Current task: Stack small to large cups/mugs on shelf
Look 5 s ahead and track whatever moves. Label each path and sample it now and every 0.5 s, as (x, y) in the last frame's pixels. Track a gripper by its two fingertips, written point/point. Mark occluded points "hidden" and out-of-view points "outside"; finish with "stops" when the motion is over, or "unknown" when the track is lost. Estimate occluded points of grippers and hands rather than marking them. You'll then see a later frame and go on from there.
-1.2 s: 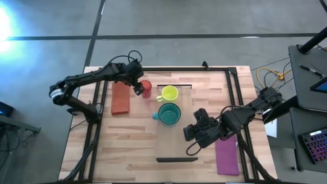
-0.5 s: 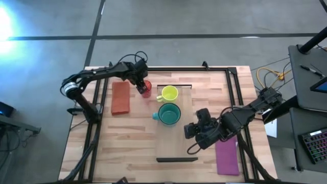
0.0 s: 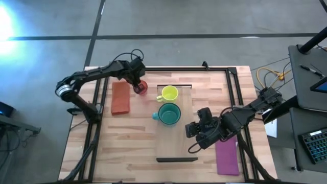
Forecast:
red translucent cup: (141, 88) (133, 102) (143, 114) (154, 127) (166, 139) (169, 136) stops
robot's left gripper: (140, 81)/(140, 81) (129, 94)/(129, 94) (139, 119)/(139, 119) (159, 130)/(159, 130) (166, 131)/(166, 131) (168, 127)/(168, 127) (169, 125)/(170, 128) (169, 119)/(169, 122) (151, 119)/(149, 123) (146, 115)/(144, 118) (127, 104)/(125, 107)
robot's right gripper: (189, 125)/(195, 124) (192, 122)/(199, 120) (194, 123)/(200, 121) (194, 129)/(200, 127) (193, 128)/(199, 126) (193, 127)/(198, 125) (193, 127)/(199, 125) (191, 125)/(196, 122) (192, 118)/(194, 112) (191, 134)/(188, 126) (217, 110)/(213, 104)

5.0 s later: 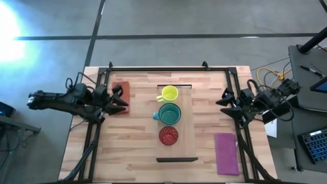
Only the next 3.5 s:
robot's left gripper: (126, 104)/(124, 107) (125, 108)/(123, 110) (128, 108)/(127, 110) (131, 109)/(130, 111) stops
robot's right gripper: (218, 110)/(214, 104) (222, 110)/(218, 104) (220, 108)/(218, 102) (212, 107)/(211, 102) stops

